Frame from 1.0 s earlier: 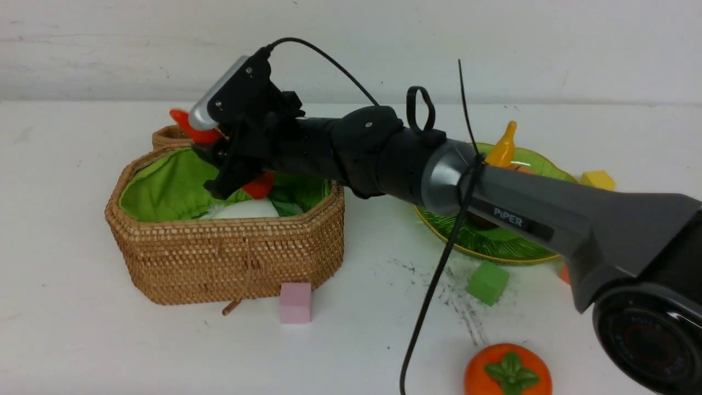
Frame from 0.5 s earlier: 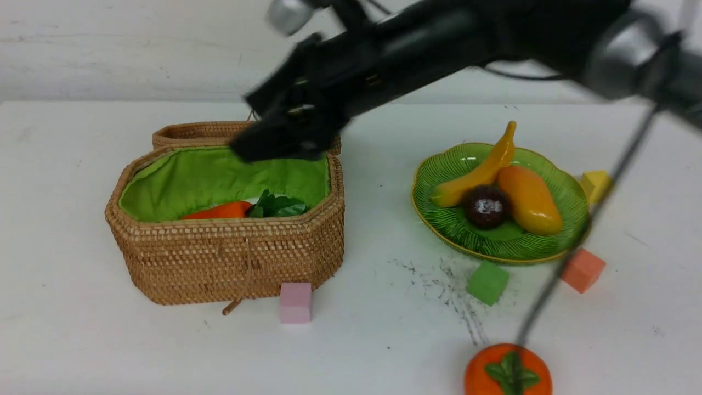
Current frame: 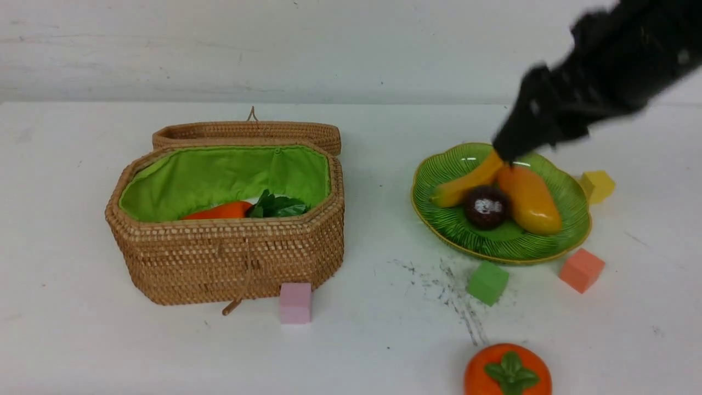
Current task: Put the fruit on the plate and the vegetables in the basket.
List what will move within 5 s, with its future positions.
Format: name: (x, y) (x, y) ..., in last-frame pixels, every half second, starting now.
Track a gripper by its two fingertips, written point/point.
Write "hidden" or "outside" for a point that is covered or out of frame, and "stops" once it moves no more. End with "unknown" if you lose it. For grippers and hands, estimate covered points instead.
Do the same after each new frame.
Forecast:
orange persimmon: (508, 379) (487, 377) (482, 366) (505, 262) (520, 207) (520, 224) (521, 221) stops
dark purple round fruit: (486, 206) (486, 206) (486, 206) (485, 207) (482, 203) (478, 196) stops
robot's right gripper: (495, 147)/(534, 131) (500, 393)/(546, 391) outside (497, 179)/(534, 189) (498, 210)/(533, 220) (522, 160)/(572, 164) outside outside outside outside outside

